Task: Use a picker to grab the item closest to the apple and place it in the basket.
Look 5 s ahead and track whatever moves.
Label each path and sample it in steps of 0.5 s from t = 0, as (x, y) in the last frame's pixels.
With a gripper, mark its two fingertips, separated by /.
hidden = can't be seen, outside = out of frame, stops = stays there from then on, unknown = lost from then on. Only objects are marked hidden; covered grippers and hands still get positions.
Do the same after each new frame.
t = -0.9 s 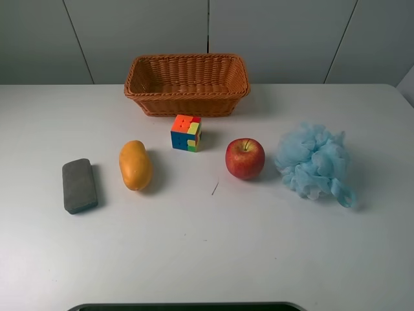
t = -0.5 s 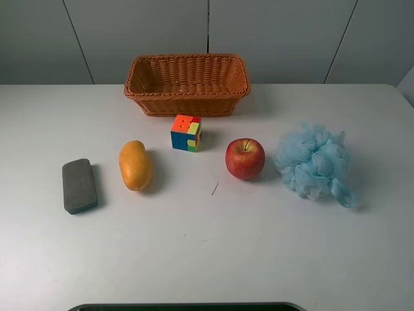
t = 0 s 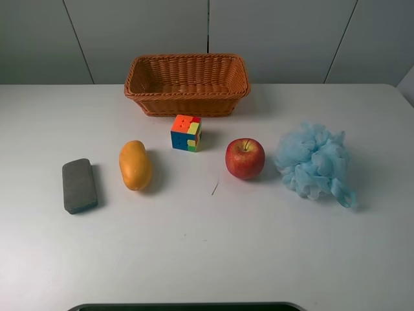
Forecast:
blue mesh bath sponge: (314, 163) (314, 163) (314, 163) (314, 164) (314, 169) (316, 168) (320, 141) (302, 69) (260, 29) (228, 43) (195, 56)
black robot gripper: outside outside (325, 109)/(381, 100) (297, 152)/(343, 142) (289, 176)/(332, 166) (299, 175)/(316, 167) (306, 145)/(321, 140) (293, 76)/(307, 73) (255, 30)/(267, 30) (226, 48)/(236, 47) (197, 65)/(205, 63)

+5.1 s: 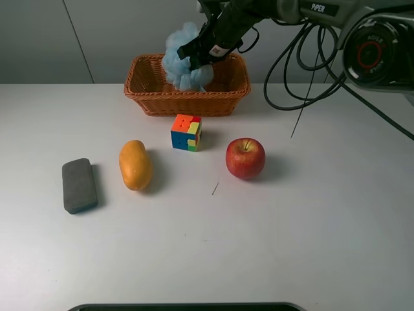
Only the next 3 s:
blue mesh bath sponge: (188, 60) (176, 72) stops
black robot gripper: (190, 69)/(198, 67) (176, 75)/(210, 68) outside outside (371, 168)/(413, 164) (402, 207)/(413, 204) outside

